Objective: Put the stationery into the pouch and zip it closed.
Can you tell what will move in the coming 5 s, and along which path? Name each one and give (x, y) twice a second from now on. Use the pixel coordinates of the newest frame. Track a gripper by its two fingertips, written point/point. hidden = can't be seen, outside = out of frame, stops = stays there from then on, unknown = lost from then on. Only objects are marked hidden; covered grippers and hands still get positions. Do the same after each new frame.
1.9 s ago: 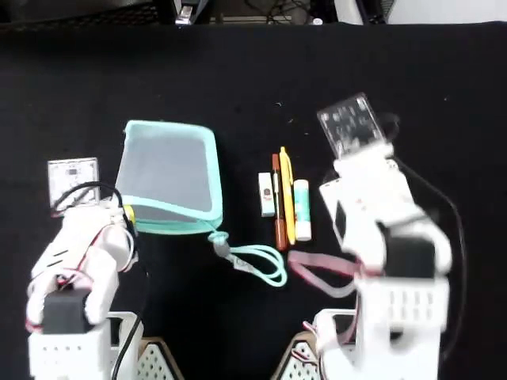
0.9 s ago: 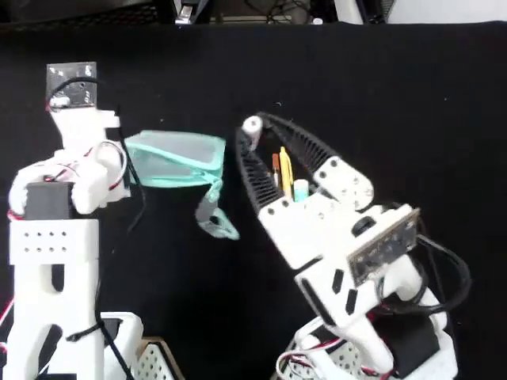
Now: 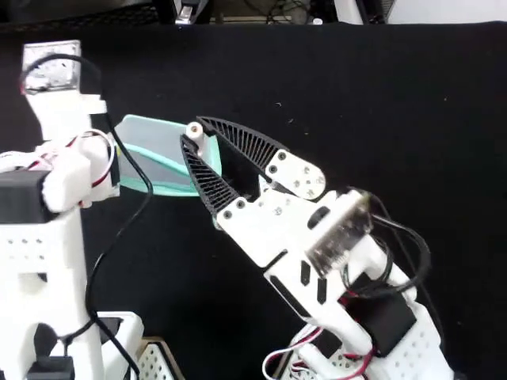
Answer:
mint mesh zipper pouch: (166, 157) (170, 173) (173, 174) (175, 174) (180, 173) (183, 173) (180, 174) stops
pale pink pen: (198, 142) (195, 150) (167, 174) (162, 181) (176, 182) (199, 164) stops
white and blue eraser: (266, 194) (266, 194) (266, 194) (266, 194) (266, 194) (266, 194) (266, 194) (266, 194) (264, 197) (264, 212) (276, 243)
left gripper: (113, 157)/(119, 152) (117, 167)/(122, 161) (122, 172)/(127, 167) (124, 174)/(129, 169) (128, 173)/(134, 168) (132, 174)/(138, 169) (129, 175)/(134, 170) stops
right gripper: (182, 135)/(198, 118) (180, 149)/(196, 130) (146, 169)/(160, 150) (142, 180)/(156, 158) (171, 194)/(195, 159) (244, 168)/(284, 132) (257, 187)/(289, 169) (259, 197)/(284, 187) (255, 198)/(274, 190) (255, 212)/(271, 205) (267, 239)/(282, 232)

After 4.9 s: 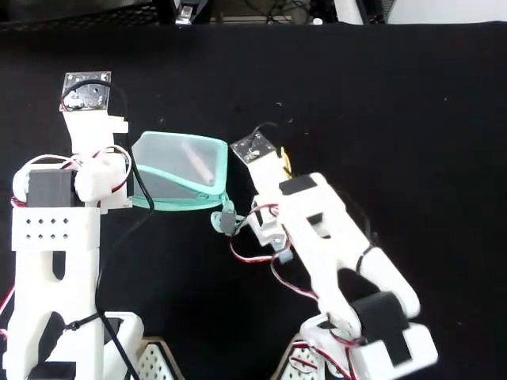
white and blue eraser: (276, 241) (275, 247) (273, 245) (244, 188) (195, 177) (161, 182) (164, 185) hidden hidden (172, 167) (171, 156)
right gripper: (267, 237)/(282, 230) (265, 245)/(280, 237) (260, 237)/(276, 230) (228, 181)/(249, 167) (177, 173)/(195, 155) (146, 181)/(160, 164) (149, 183)/(164, 167) (153, 200)/(163, 182) (155, 217)/(164, 195) (161, 217)/(179, 184) (202, 183)/(228, 148)

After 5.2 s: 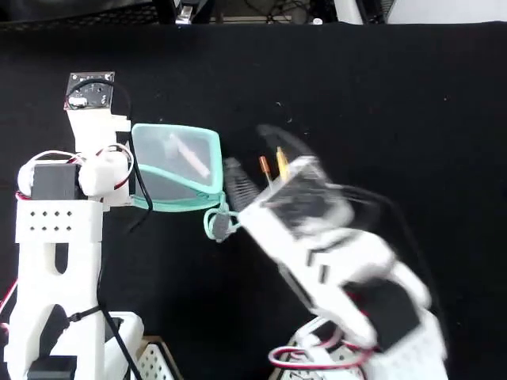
brown and black marker: (276, 201) (276, 201) (276, 202) (293, 208) (315, 214) (360, 236) (369, 237) hidden hidden (359, 235) (302, 216)
right gripper: (228, 159)/(260, 127) (254, 173)/(278, 160) (260, 173)/(273, 168) (278, 176)/(288, 172) (299, 180)/(310, 177) (356, 202)/(365, 203) (366, 205)/(377, 208) (360, 211)/(381, 215) (361, 229)/(381, 232) (355, 218)/(366, 220) (297, 199)/(309, 194)

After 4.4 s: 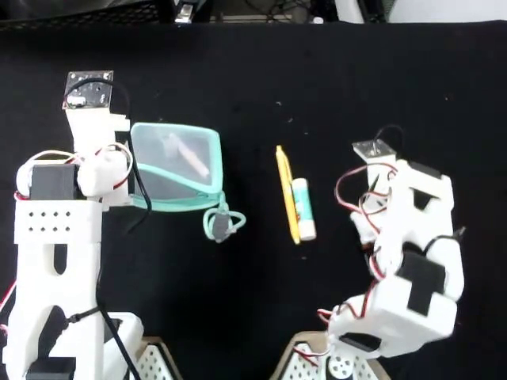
pale pink pen: (189, 156) (189, 156) (189, 156) (189, 156) (189, 156) (189, 156) (189, 156) (189, 155) (189, 155) (187, 156) (183, 165)
white and blue eraser: (170, 149) (170, 149) (170, 149) (170, 149) (170, 149) (170, 149) (170, 148) (170, 148) (170, 147) (167, 153) (166, 169)
brown and black marker: (371, 239) (314, 220) (257, 200) (209, 182) (189, 176) (172, 176) (173, 175) (179, 173) (181, 173) (180, 173) (180, 178)
left gripper: (129, 175)/(135, 170) (129, 175)/(135, 170) (129, 175)/(135, 170) (129, 175)/(135, 170) (129, 175)/(135, 170) (129, 176)/(135, 171) (129, 175)/(135, 171) (129, 175)/(135, 170) (129, 175)/(135, 170) (124, 165)/(130, 160) (118, 155)/(124, 149)
right gripper: (367, 222)/(377, 225) (309, 203)/(321, 199) (250, 183)/(264, 174) (201, 165)/(215, 153) (177, 165)/(192, 153) (158, 164)/(171, 152) (161, 184)/(176, 165) (171, 209)/(186, 182) (236, 169)/(258, 151) (282, 152)/(308, 145) (290, 164)/(316, 159)

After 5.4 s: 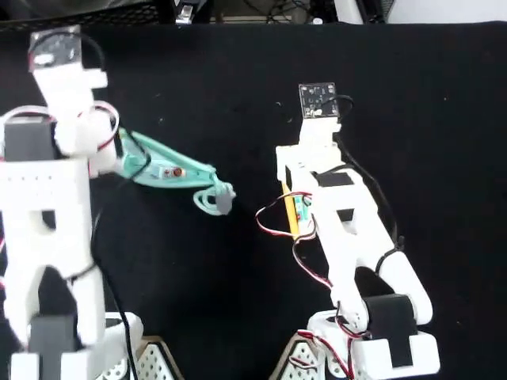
mint mesh zipper pouch: (164, 162) (160, 141) (160, 141) (159, 143) (159, 146) (159, 148) (159, 148) (160, 149) (162, 154) stops
pale pink pen: (181, 170) (179, 158) (179, 158) (179, 159) (179, 162) (179, 164) (179, 164) (179, 164) hidden hidden hidden
white and blue eraser: (166, 172) (167, 158) (167, 158) (167, 159) (166, 161) (166, 162) stops
brown and black marker: (176, 172) (168, 143) (168, 143) (167, 147) (167, 151) (166, 153) (166, 153) (167, 154) (169, 161) stops
yellow pen: (288, 195) (288, 195) (288, 195) (288, 195) (284, 193) (278, 193) (273, 197) (272, 198) (280, 182) (269, 150) (224, 134)
left gripper: (116, 142)/(122, 137) (113, 112)/(118, 107) (113, 112)/(118, 106) (111, 116)/(117, 110) (111, 121)/(117, 116) (112, 124)/(117, 119) (112, 124)/(117, 119) (112, 125)/(118, 120) (114, 136)/(120, 130) (115, 141)/(120, 135) (115, 141)/(120, 135)
right gripper: (293, 164)/(318, 160) (293, 164)/(318, 160) (293, 164)/(318, 160) (289, 161)/(314, 156) (279, 161)/(299, 155) (267, 166)/(285, 159) (258, 172)/(274, 165) (254, 172)/(267, 166) (260, 150)/(272, 144) (248, 121)/(267, 111) (203, 117)/(229, 99)

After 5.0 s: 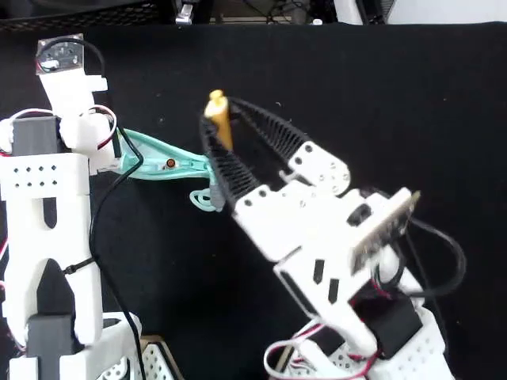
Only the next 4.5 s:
yellow pen: (224, 134) (179, 116) (166, 107) (176, 97) (170, 89) (188, 111) (231, 170) (274, 229) (275, 248) (279, 253)
right gripper: (203, 117)/(229, 99) (154, 96)/(176, 79) (141, 85)/(161, 70) (155, 76)/(175, 61) (150, 53)/(172, 40) (168, 67)/(190, 56) (212, 133)/(230, 124) (257, 198)/(270, 192) (256, 220)/(268, 215) (257, 225)/(269, 218)

